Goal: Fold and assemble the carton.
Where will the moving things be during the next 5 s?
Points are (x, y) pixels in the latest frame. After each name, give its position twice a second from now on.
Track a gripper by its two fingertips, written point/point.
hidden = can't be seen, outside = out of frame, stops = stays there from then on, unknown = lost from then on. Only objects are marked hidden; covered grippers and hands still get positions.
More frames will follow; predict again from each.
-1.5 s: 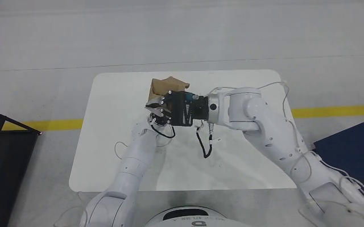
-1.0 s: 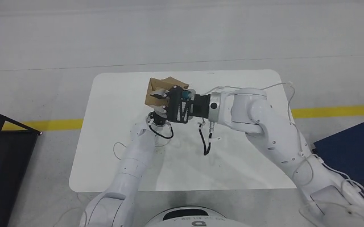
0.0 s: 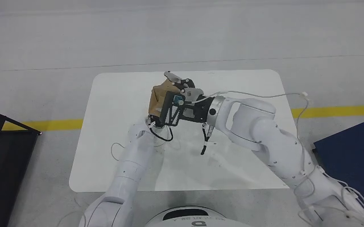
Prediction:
brown cardboard carton: (164, 98) (167, 97) (170, 96) (172, 95) (173, 95) (175, 92) (194, 99) (191, 117) (199, 113) stops
robot's left gripper: (185, 91)/(185, 90) (180, 85)/(179, 85) (182, 86)/(182, 86) (186, 87)/(186, 86) (186, 87)/(186, 86) (183, 83)/(183, 83) (189, 85)/(190, 85) (186, 103)/(188, 103) (155, 91)/(161, 93) (124, 91)/(121, 90) (124, 91)/(121, 90)
robot's right gripper: (156, 114)/(168, 73) (157, 109)/(169, 73) (159, 110)/(174, 66) (162, 109)/(180, 63) (163, 112)/(183, 61) (211, 96)/(239, 62) (227, 112)/(256, 82) (222, 120)/(248, 92) (214, 116)/(242, 87) stops

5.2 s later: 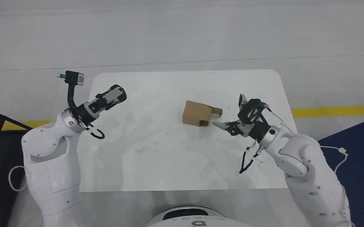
brown cardboard carton: (199, 113) (199, 113) (199, 113) (199, 113) (210, 94) (211, 100) (211, 105) (200, 112) (195, 123) (195, 132) (197, 134)
robot's left gripper: (124, 91)/(121, 90) (124, 91)/(121, 90) (124, 91)/(121, 90) (124, 91)/(121, 90) (124, 91)/(121, 90) (124, 91)/(121, 90) (124, 91)/(121, 90) (124, 91)/(121, 90) (163, 108)/(174, 128) (161, 112)/(175, 133) (166, 110)/(179, 135)
robot's right gripper: (211, 125)/(236, 97) (221, 124)/(243, 104) (214, 128)/(234, 108) (210, 124)/(224, 108) (216, 108)/(217, 108) (233, 113)/(233, 113) (237, 112)/(237, 112) (223, 110)/(223, 110) (218, 120)/(218, 119) (220, 129)/(220, 129) (216, 132)/(216, 132)

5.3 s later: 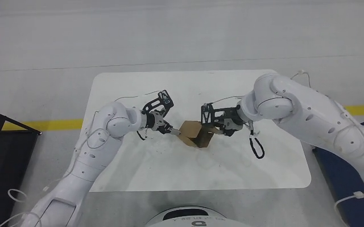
brown cardboard carton: (197, 134) (202, 137) (206, 141) (208, 143) (208, 143) (209, 131) (207, 118) (201, 122) (203, 118) (205, 113) (205, 114)
robot's left gripper: (167, 110)/(181, 134) (165, 111)/(179, 133) (167, 114)/(183, 133) (167, 102)/(183, 117) (165, 104)/(180, 121) (165, 104)/(181, 120) (165, 104)/(181, 120) (163, 101)/(180, 118) (166, 95)/(185, 111) (169, 97)/(187, 118) (175, 98)/(192, 118)
robot's right gripper: (216, 136)/(215, 126) (215, 135)/(215, 103) (219, 135)/(221, 104) (222, 143)/(225, 110) (230, 161)/(234, 131) (231, 143)/(233, 139) (230, 123)/(230, 123) (239, 134)/(240, 134) (247, 126)/(247, 126) (233, 113)/(233, 113) (219, 110)/(219, 110)

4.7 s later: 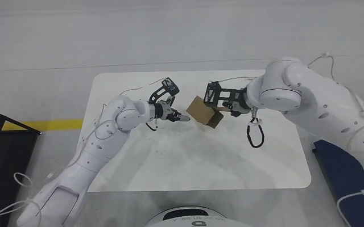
brown cardboard carton: (205, 111) (204, 115) (202, 114) (197, 104) (197, 103) (197, 103) (197, 103) (197, 103) (197, 103) (198, 104) (198, 107)
robot's left gripper: (173, 100)/(190, 120) (175, 100)/(192, 120) (175, 101)/(192, 121) (171, 100)/(189, 119) (164, 95)/(183, 110) (160, 95)/(179, 110) (162, 94)/(180, 111) (167, 95)/(184, 112) (168, 99)/(185, 115) stops
robot's right gripper: (226, 110)/(226, 109) (218, 111)/(218, 110) (208, 115)/(208, 110) (201, 105)/(209, 76) (201, 98)/(216, 69) (199, 97)/(218, 88) (204, 96)/(224, 93) (209, 103)/(220, 104) (204, 102)/(213, 103) (198, 104)/(211, 105) (204, 104)/(204, 104)

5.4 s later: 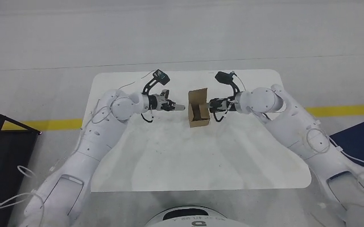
brown cardboard carton: (198, 109) (198, 111) (198, 111) (196, 111) (192, 111) (192, 112) (191, 112) (189, 113) (187, 114) stops
robot's left gripper: (167, 95)/(185, 109) (163, 97)/(183, 113) (170, 105)/(192, 117) (182, 107)/(194, 113) (190, 104)/(190, 105) (166, 99)/(184, 117) (159, 112)/(178, 132) (162, 107)/(181, 124) (160, 102)/(178, 118) (168, 100)/(186, 116) (166, 97)/(184, 114)
robot's right gripper: (202, 106)/(209, 106) (202, 101)/(218, 104) (200, 115)/(210, 111) (196, 122)/(205, 115) (200, 116)/(209, 108) (204, 104)/(211, 98) (192, 103)/(198, 96) (188, 116)/(194, 108) (186, 115)/(193, 109) (190, 109)/(195, 106) (186, 107)/(198, 102)

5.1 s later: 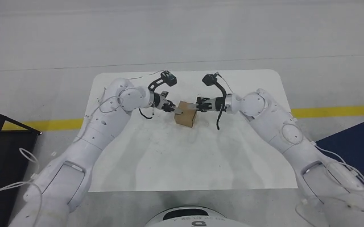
brown cardboard carton: (185, 114) (182, 116) (181, 117) (180, 115) (181, 113) (180, 111) (179, 108) (179, 106) (180, 105) (182, 104) (183, 103)
robot's left gripper: (165, 96)/(183, 113) (152, 103)/(171, 121) (153, 110)/(172, 127) (156, 105)/(174, 122) (157, 101)/(175, 118) (156, 99)/(174, 115) (156, 96)/(174, 112) (149, 97)/(169, 111) (148, 92)/(169, 107) (153, 89)/(174, 104) (154, 86)/(175, 101)
robot's right gripper: (186, 108)/(197, 103) (184, 113)/(193, 107) (181, 115)/(190, 109) (180, 116)/(190, 111) (179, 112)/(192, 107) (178, 111)/(190, 107) (177, 109)/(189, 104) (180, 102)/(195, 99) (180, 99)/(195, 99) (180, 99)/(194, 99) (181, 95)/(193, 98)

